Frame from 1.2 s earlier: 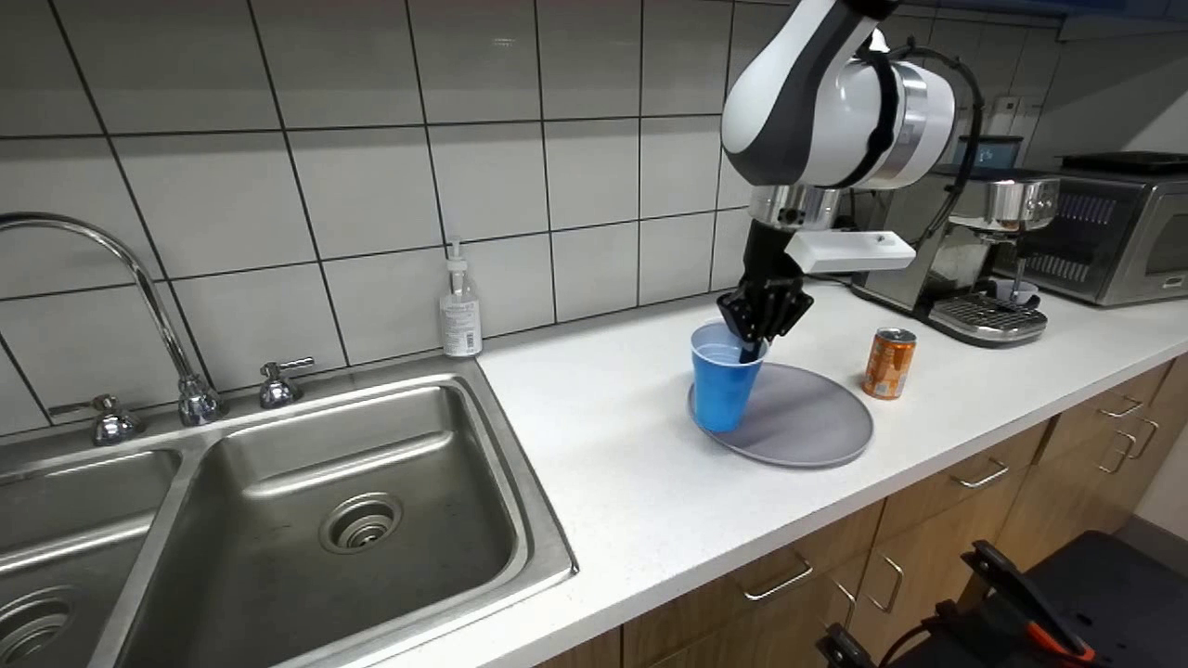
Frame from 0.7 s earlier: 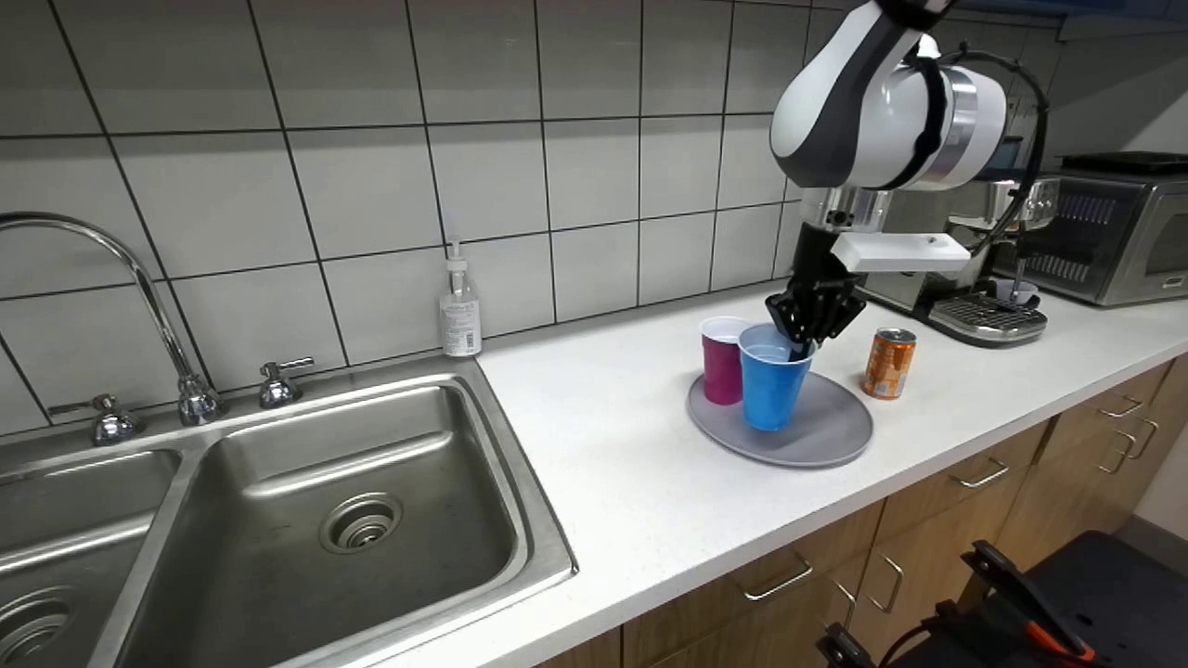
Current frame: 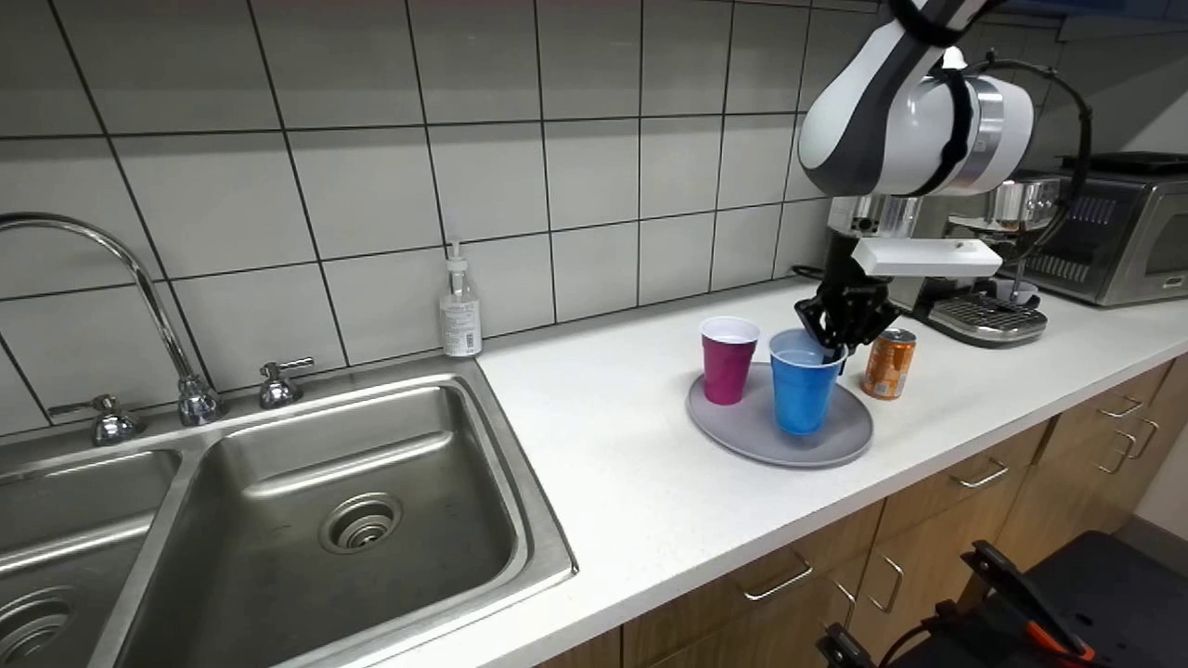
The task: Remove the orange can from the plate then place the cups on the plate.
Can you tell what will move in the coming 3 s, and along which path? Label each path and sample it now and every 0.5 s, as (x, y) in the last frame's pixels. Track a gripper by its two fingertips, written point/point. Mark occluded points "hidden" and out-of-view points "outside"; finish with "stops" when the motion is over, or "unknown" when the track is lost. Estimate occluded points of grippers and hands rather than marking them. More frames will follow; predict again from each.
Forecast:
blue plastic cup: (804, 382) (805, 400) (802, 401) (811, 408) stops
gripper: (834, 372)/(831, 372) (835, 391)/(832, 391) (832, 392)/(829, 392) (843, 386)/(811, 389) (847, 353)/(790, 357) (838, 320)/(782, 326) (820, 301)/(768, 309)

